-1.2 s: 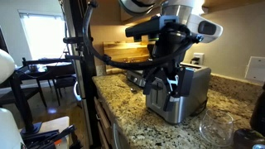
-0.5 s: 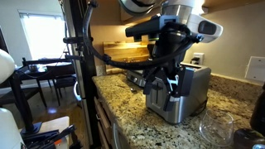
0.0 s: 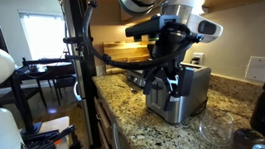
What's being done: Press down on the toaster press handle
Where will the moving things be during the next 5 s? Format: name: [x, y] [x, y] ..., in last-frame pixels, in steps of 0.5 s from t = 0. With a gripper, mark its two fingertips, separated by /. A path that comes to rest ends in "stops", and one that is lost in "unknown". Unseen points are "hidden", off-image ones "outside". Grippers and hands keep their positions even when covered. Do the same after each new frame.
black toaster lever: [157, 87] [157, 87] [157, 87] [157, 87] [157, 87] [157, 87] [157, 87] [157, 88] [157, 90] [156, 97] [156, 100]
gripper: [166, 110]/[147, 96] [167, 105]/[147, 92] [170, 79]/[150, 72] [167, 69]/[149, 64] [162, 78]/[146, 72] [152, 79]/[144, 76] [152, 82]/[152, 82] [155, 84]/[155, 83] [155, 91]/[155, 91] [155, 98]/[154, 97] [155, 102]/[155, 102]

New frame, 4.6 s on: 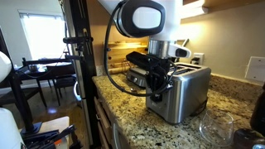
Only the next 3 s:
gripper: [155, 101]/[154, 100] [156, 102]/[155, 102] [156, 99]/[156, 99] [153, 81]/[153, 81] [147, 67]/[145, 67] [152, 66]/[141, 63] [157, 65]/[138, 60]

